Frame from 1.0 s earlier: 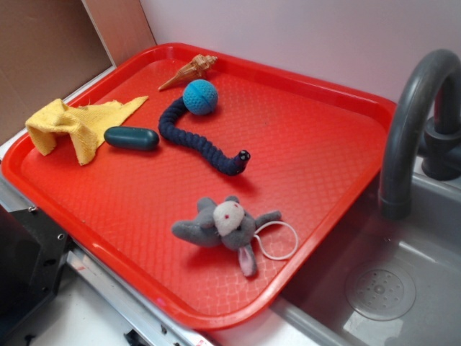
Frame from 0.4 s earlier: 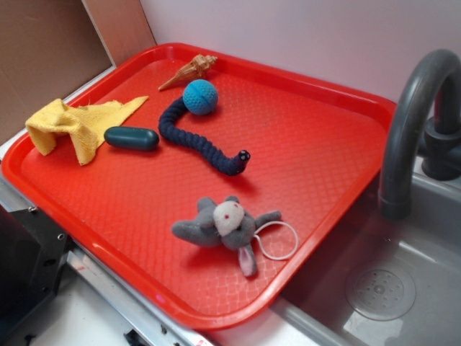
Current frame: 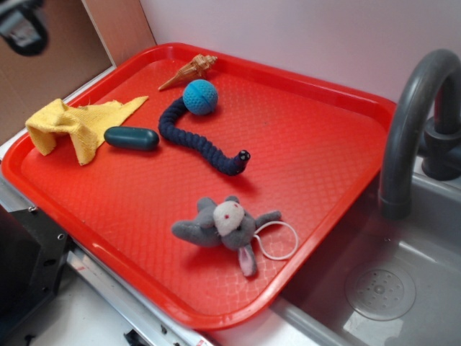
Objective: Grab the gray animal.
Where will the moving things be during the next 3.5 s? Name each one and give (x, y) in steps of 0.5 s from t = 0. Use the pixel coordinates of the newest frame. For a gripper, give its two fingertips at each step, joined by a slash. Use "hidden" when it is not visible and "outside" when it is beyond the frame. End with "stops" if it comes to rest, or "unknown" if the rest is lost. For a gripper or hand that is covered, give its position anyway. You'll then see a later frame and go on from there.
gray plush bunny: (225, 229) (225, 229) (225, 229) (223, 228) (221, 227) (200, 187) (167, 123) (140, 71)
robot's right gripper: (55, 9)/(58, 38) (156, 56)/(145, 100) (209, 131)/(199, 182) (227, 185)/(217, 239) (225, 202)/(214, 254) (229, 214)/(220, 254) (212, 164)/(210, 201) (123, 49)/(132, 71)

